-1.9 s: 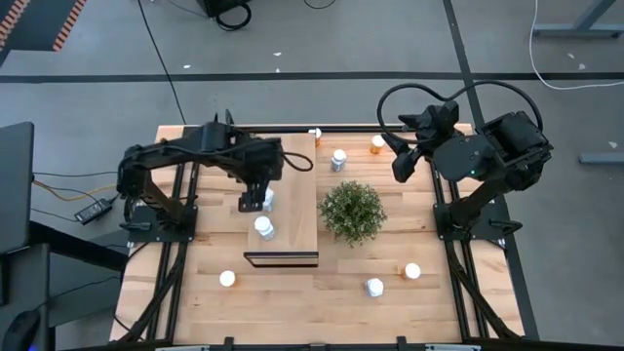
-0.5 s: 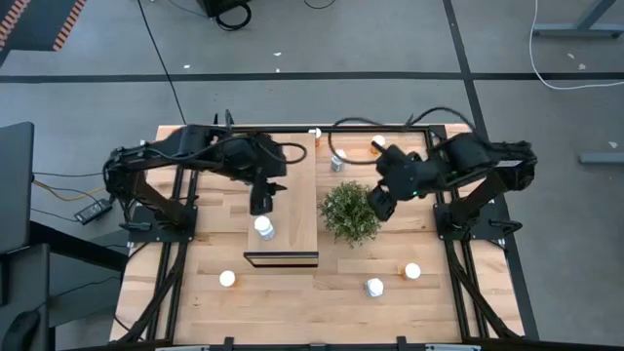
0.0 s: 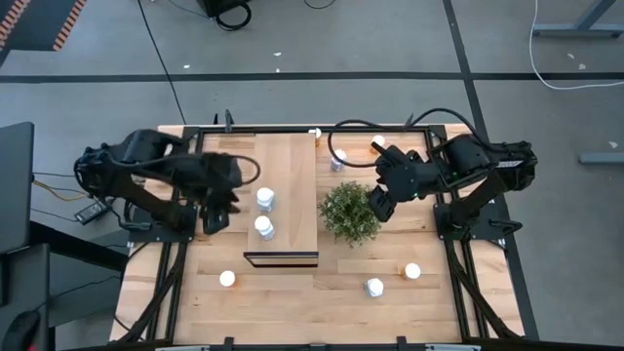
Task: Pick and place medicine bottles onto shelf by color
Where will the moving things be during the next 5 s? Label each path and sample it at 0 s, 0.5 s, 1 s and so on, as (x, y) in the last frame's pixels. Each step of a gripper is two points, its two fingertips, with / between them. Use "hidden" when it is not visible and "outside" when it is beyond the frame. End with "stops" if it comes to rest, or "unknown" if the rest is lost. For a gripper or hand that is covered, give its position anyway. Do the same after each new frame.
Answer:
amber pill bottle with white cap: (228, 279) (228, 279) (228, 279) (228, 279) (228, 279) hidden hidden (241, 306) (258, 281) (286, 246) hidden
robot's left gripper: (240, 202)/(242, 211) (214, 243)/(216, 260) (213, 267)/(210, 293) (223, 268)/(223, 293) (228, 270)/(228, 294) (228, 270)/(230, 292) (232, 280)/(233, 295) (240, 295)/(239, 311) (258, 272)/(255, 291) (284, 233)/(280, 251) (297, 227)/(290, 243)
robot's right gripper: (367, 197)/(378, 183) (369, 214)/(379, 199) (375, 226)/(385, 211) stops

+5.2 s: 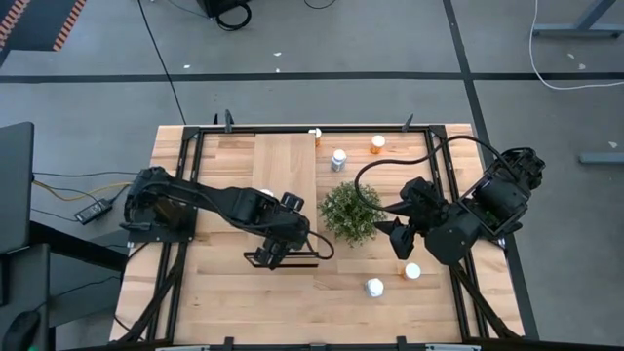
robot's left gripper: (295, 226)/(288, 242) (297, 220)/(290, 236) (298, 222)/(291, 238) (297, 225)/(290, 241) (298, 224)/(290, 242) (304, 215)/(296, 235) (301, 199)/(298, 221) (298, 160)/(299, 177) (263, 119)/(265, 131) (252, 125)/(254, 137) (250, 129)/(254, 137)
robot's right gripper: (375, 224)/(385, 210) (374, 222)/(385, 207) (374, 222)/(385, 207) (374, 222)/(385, 207) (374, 222)/(385, 207) (374, 222)/(385, 207) (371, 210)/(384, 198) (363, 161)/(376, 150) (361, 136)/(375, 124) (364, 136)/(377, 127) (374, 137)/(387, 128)

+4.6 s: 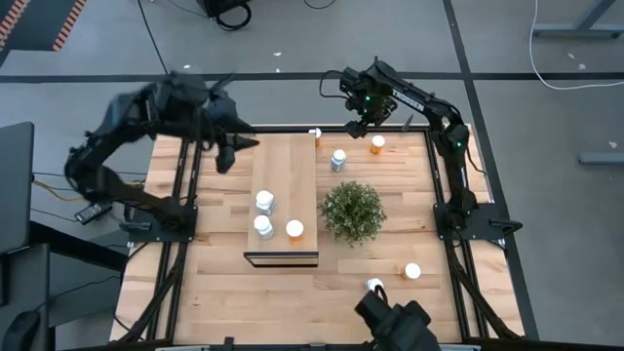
amber pill bottle with white cap: (377, 144) (377, 144) (377, 144) (375, 145) (371, 146) (370, 147) (369, 147) (366, 148) hidden (367, 151) (367, 151)
robot's right gripper: (364, 138)/(377, 128) (378, 142)/(391, 133) (370, 147)/(383, 138) (370, 148)/(384, 138) (365, 151)/(379, 140) (374, 151)/(383, 137) (378, 158)/(385, 144) (371, 158)/(377, 143) (373, 155)/(378, 141) (361, 148)/(374, 138) (361, 153)/(375, 144)

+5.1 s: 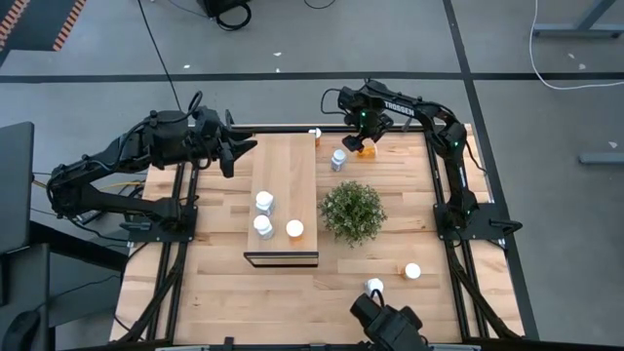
robot's right gripper: (361, 153)/(375, 144) (370, 150)/(376, 135) (370, 151)/(373, 136) (369, 157)/(371, 142) (365, 154)/(366, 139) (368, 159)/(371, 145) (371, 157)/(373, 148) (379, 157)/(384, 148) (358, 161)/(368, 157) (365, 164)/(375, 162) (362, 140)/(372, 138)

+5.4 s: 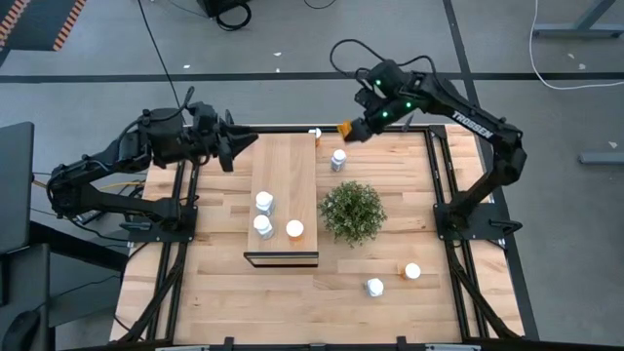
amber pill bottle with white cap: (350, 131) (337, 145) (331, 152) (330, 153) (330, 153) (330, 153) (330, 153) (330, 152) (330, 151) (330, 136) (325, 99)
robot's left gripper: (254, 129)/(259, 136) (264, 121)/(267, 127) (309, 135)/(310, 143) (317, 135)/(320, 150) (329, 145)/(331, 160) (330, 141)/(333, 155) (330, 143)/(332, 153) (330, 143)/(332, 151) (329, 138)/(331, 146) (328, 123)/(330, 127) (321, 86)/(319, 86)
robot's right gripper: (345, 141)/(351, 138) (336, 163)/(341, 157) (329, 166)/(331, 157) (329, 167)/(330, 158) (328, 168)/(329, 159) (328, 168)/(329, 159) (328, 168)/(329, 159) (328, 168)/(329, 158) (329, 168)/(330, 156) (345, 152)/(344, 138) (344, 116)/(349, 89)

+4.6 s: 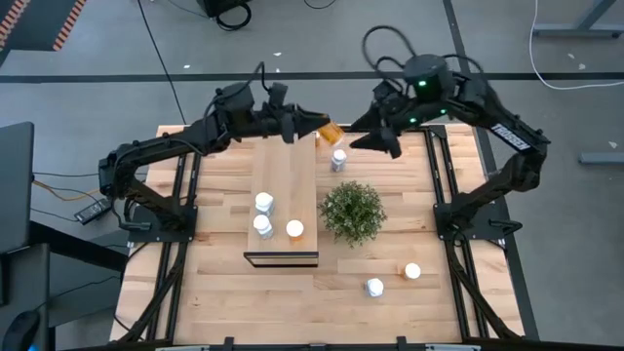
amber pill bottle with white cap: (331, 133) (324, 91) (323, 88) (321, 85) (321, 84) (322, 83) (323, 83) (327, 93) (328, 127) (314, 159) (303, 164)
robot's left gripper: (328, 118)/(329, 121) (318, 79)/(316, 78) (314, 70)/(311, 69) (313, 69)/(311, 68) (314, 71)/(311, 70) (315, 73)/(313, 72) (316, 74)/(313, 75) (311, 71)/(309, 75) (278, 86)/(279, 94) (262, 100)/(263, 107) (262, 117)/(264, 126)
robot's right gripper: (350, 147)/(349, 131) (338, 115)/(344, 87) (326, 102)/(336, 74) (321, 103)/(331, 76) (319, 101)/(330, 76) (321, 94)/(330, 76) (322, 95)/(330, 77) (328, 96)/(336, 78) (336, 140)/(342, 127) (317, 178)/(322, 167) (306, 171)/(312, 161)

